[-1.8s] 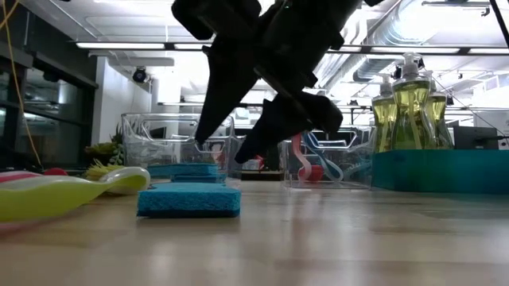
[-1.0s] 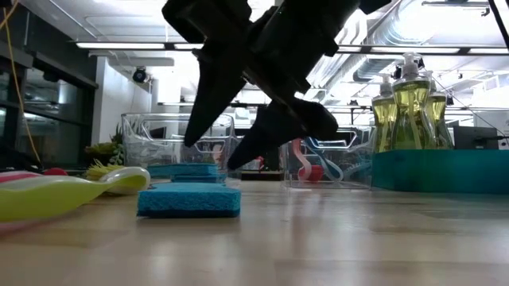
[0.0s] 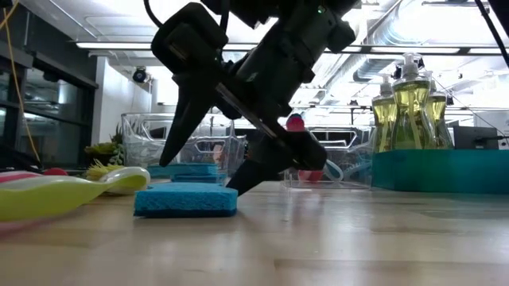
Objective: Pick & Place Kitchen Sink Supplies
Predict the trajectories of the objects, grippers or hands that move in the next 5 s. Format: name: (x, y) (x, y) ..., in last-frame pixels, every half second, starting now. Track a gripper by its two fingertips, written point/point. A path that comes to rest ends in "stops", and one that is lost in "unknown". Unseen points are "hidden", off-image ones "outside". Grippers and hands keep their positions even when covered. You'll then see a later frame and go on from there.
blue sponge: (186, 200) (155, 203) (146, 203) (145, 193) (167, 193) (173, 158) (174, 115) (176, 81) (185, 85) (200, 102) (194, 117)
robot's right gripper: (168, 182)/(222, 213) (167, 220)/(208, 241) (184, 233)/(201, 242) (193, 241)/(193, 241) (193, 208)/(193, 208) (193, 200)/(193, 200) (191, 143)/(191, 143) (193, 85)/(193, 85) (196, 87)/(196, 87) (213, 102)/(213, 102) (209, 121)/(209, 121)

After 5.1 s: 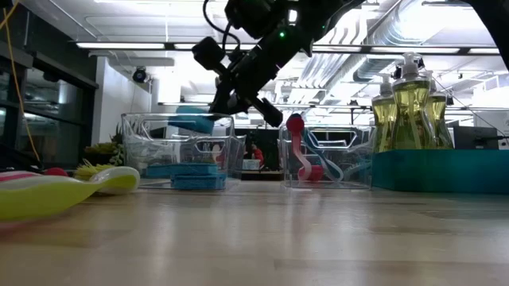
blue sponge: (192, 120) (188, 121) (189, 153) (188, 159) stops
robot's left gripper: outside outside outside outside outside outside outside outside (21, 36)/outside outside outside
robot's right gripper: (208, 120)/(208, 120) (205, 119)/(205, 119) (197, 113)/(205, 120) (189, 106)/(205, 120) (194, 82)/(209, 97) (191, 56)/(204, 73) (180, 4)/(194, 25) outside/(187, 3) outside outside outside

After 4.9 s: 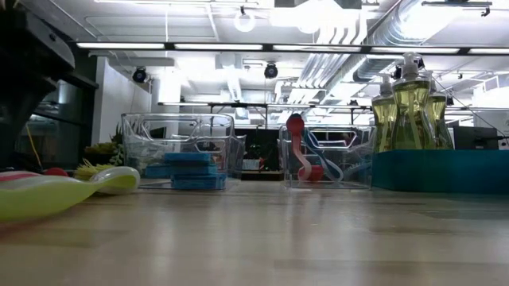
red dish brush: (20, 183) (20, 183) (14, 182) (8, 181) (2, 168) (33, 90) hidden hidden hidden hidden hidden

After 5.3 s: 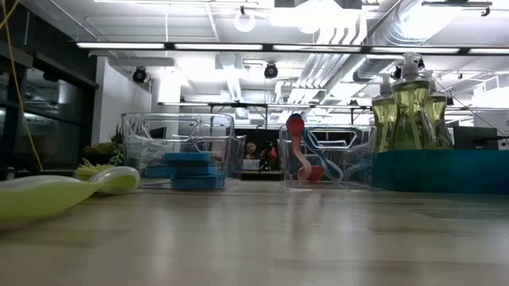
red dish brush: hidden hidden hidden hidden (252, 40) (300, 72) (335, 78) (339, 94) (325, 116) (315, 129) (312, 133)
robot's right gripper: outside outside outside outside (240, 73)/(247, 77) (306, 86)/(313, 88) (350, 87)/(358, 89) (359, 90)/(368, 91) (343, 109)/(353, 110) (326, 115)/(336, 118) (317, 110)/(330, 115)

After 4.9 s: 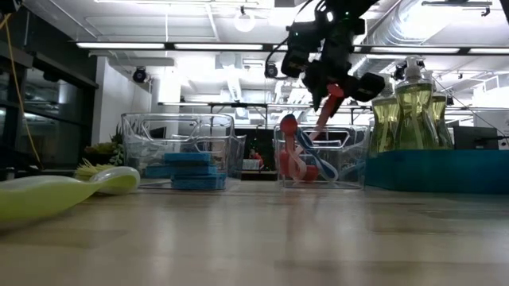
red dish brush: (312, 133) (312, 133) (312, 133) (313, 134) (313, 135) (311, 140) stops
robot's right gripper: (320, 112)/(333, 117) (319, 102)/(334, 107) (313, 75)/(325, 82) (327, 66)/(329, 67) (344, 91)/(344, 91) (352, 116)/(353, 116) (338, 114)/(338, 114) (332, 92)/(332, 92) (276, 21)/(276, 21) (260, 28)/(260, 28) (288, 24)/(288, 24)

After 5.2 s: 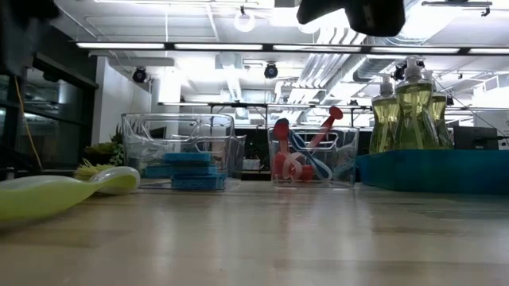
lime green dish brush: (65, 191) (65, 191) (65, 191) (65, 191) (72, 172) (178, 82) (267, 10) (293, 14) (309, 16) (312, 17) (313, 19)
robot's left gripper: outside (85, 141)/(28, 164) (119, 174)/(74, 183) (110, 179)/(89, 182) (106, 166)/(96, 167) (204, 53)/(196, 58) outside outside outside outside outside
robot's right gripper: (299, 21)/(299, 21) (349, 22)/(349, 22) outside outside outside outside outside outside/(311, 3) outside/(292, 25) outside/(294, 26) (282, 5)/(291, 21)

